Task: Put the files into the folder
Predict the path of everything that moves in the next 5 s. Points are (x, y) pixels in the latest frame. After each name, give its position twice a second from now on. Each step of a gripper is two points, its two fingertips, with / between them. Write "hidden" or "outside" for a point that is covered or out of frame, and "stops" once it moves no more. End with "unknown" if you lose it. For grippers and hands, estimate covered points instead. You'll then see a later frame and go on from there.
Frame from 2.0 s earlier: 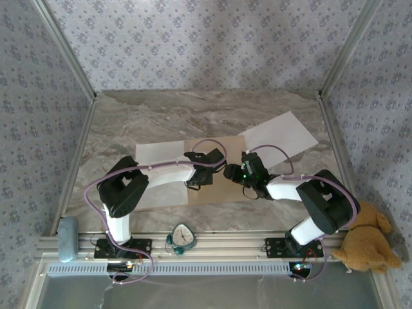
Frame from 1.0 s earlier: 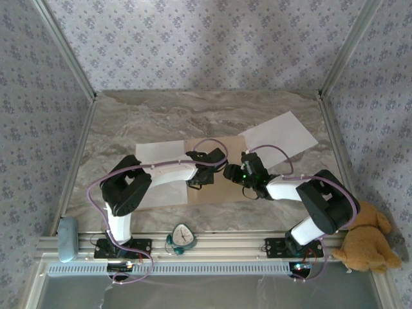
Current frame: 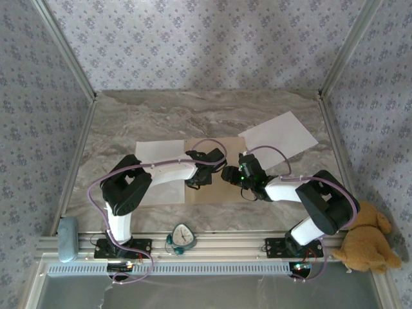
robot's left gripper: (194, 179)/(199, 179) (195, 178)/(198, 178) (194, 179)/(198, 179) (194, 179)/(198, 179) (194, 178)/(198, 178) (195, 178)/(197, 178) (197, 179)/(197, 179) (198, 179)/(198, 179) (198, 176)/(198, 176) (192, 167)/(198, 167) (186, 161)/(190, 161)

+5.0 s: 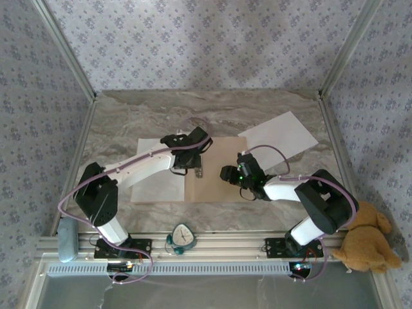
tan folder with metal clip: (191, 169) (190, 169) (190, 169) (187, 167) (178, 164) (174, 163) stops
white paper sheet: (277, 140) (277, 140) (277, 140) (277, 140) (277, 140) (277, 140) (277, 140) (277, 140) (277, 144) (276, 160) (274, 170)
robot's left gripper: (186, 161)/(190, 161) (187, 176)/(188, 176) (191, 155)/(192, 155) (185, 154)/(190, 154) (168, 147)/(177, 145) (166, 155)/(179, 152) (176, 154)/(192, 151) (184, 148)/(200, 146) (188, 147)/(204, 145) (190, 150)/(205, 148) (195, 154)/(211, 153)
robot's right gripper: (222, 172)/(230, 175) (222, 172)/(230, 175) (222, 172)/(230, 175) (219, 170)/(227, 173) (204, 166)/(212, 167) (218, 151)/(227, 154) (245, 139)/(254, 145) (241, 137)/(249, 141) (243, 147)/(252, 151) (249, 179)/(258, 180) (247, 185)/(258, 187)

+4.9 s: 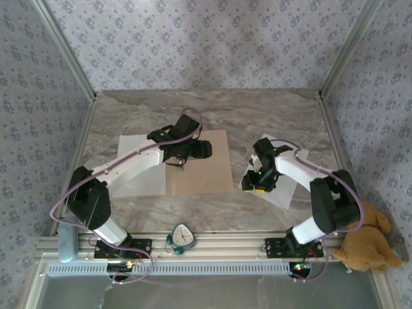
white paper sheet: (274, 170) (274, 170) (274, 170) (274, 170) (274, 170) (273, 169) (272, 167) (270, 167) (267, 167) stops
robot's left gripper: (193, 154)/(208, 152) (225, 150)/(239, 151) (245, 154)/(258, 158) (248, 155)/(260, 159) (248, 160)/(261, 163) (248, 160)/(262, 164) (248, 160)/(263, 164) (247, 165)/(263, 167) (247, 166)/(263, 166) (248, 167)/(260, 167) (250, 171)/(258, 170)
robot's right gripper: (245, 190)/(256, 191) (264, 162)/(276, 169) (280, 165)/(288, 173) (280, 167)/(289, 176) (280, 170)/(288, 179) (279, 169)/(286, 177) (277, 168)/(284, 176) (274, 167)/(280, 175) (269, 167)/(275, 175) stops

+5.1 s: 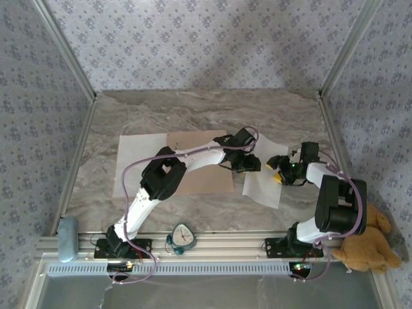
white paper sheet: (265, 169) (260, 165) (247, 149) (234, 133) (232, 136) (229, 140) (226, 141) (222, 141) (223, 140) (225, 140) (227, 141)
robot's left gripper: (250, 171)/(258, 170) (251, 164)/(256, 163) (242, 154)/(247, 152) (230, 135)/(234, 131) (231, 137)/(235, 133) (217, 143)/(221, 139) (213, 144)/(217, 141) (208, 144)/(212, 140) (210, 142)/(214, 139) (212, 144)/(216, 140) (213, 144)/(217, 140)
robot's right gripper: (267, 165)/(273, 175) (271, 153)/(275, 165) (270, 145)/(271, 158) (263, 137)/(261, 151) (250, 134)/(247, 146) (246, 131)/(241, 140) (243, 133)/(239, 142) (243, 132)/(238, 140) (239, 134)/(235, 141) stops

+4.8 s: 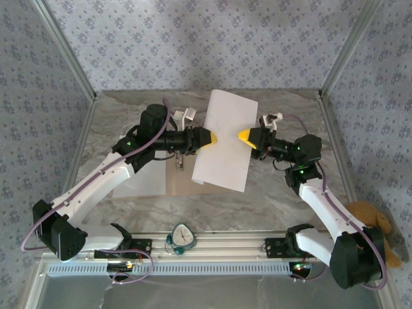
white paper sheet: (227, 141) (227, 141) (228, 141) (227, 143) (223, 151) (238, 161) (228, 152) (205, 152) (191, 154) (204, 163) (204, 162)
robot's left gripper: (213, 144)/(217, 140) (213, 144)/(217, 141) (213, 145)/(217, 141) (211, 147)/(217, 141) (191, 152)/(201, 144) (167, 167)/(179, 159) (151, 178)/(163, 169) (149, 181)/(161, 172) (148, 181)/(160, 173) stops
robot's right gripper: (238, 135)/(235, 141) (237, 137)/(235, 141) (237, 139)/(235, 141) (236, 145)/(236, 145) (237, 151)/(237, 151) (237, 157)/(237, 157) (225, 150)/(225, 150) (193, 136)/(193, 136) (205, 155)/(205, 155) (219, 162)/(219, 162) (218, 160)/(218, 160)

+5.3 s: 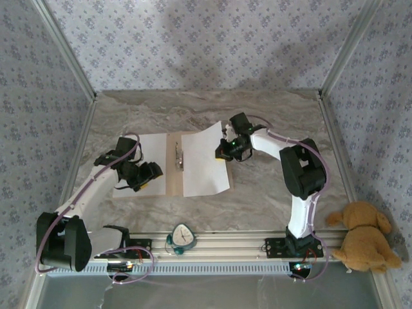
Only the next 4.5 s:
white paper sheet: (205, 162) (204, 154) (204, 147) (203, 140) (204, 149) (204, 157) (207, 160) (206, 161) (206, 160) (205, 157)
robot's right gripper: (216, 158)/(216, 158) (208, 147)/(208, 147) (204, 141)/(204, 141) (201, 137)/(201, 137) (203, 142)/(203, 142) (217, 154)/(217, 154) (219, 158)/(219, 158) (218, 160)/(218, 160) (218, 159)/(218, 159) (216, 155)/(216, 155)

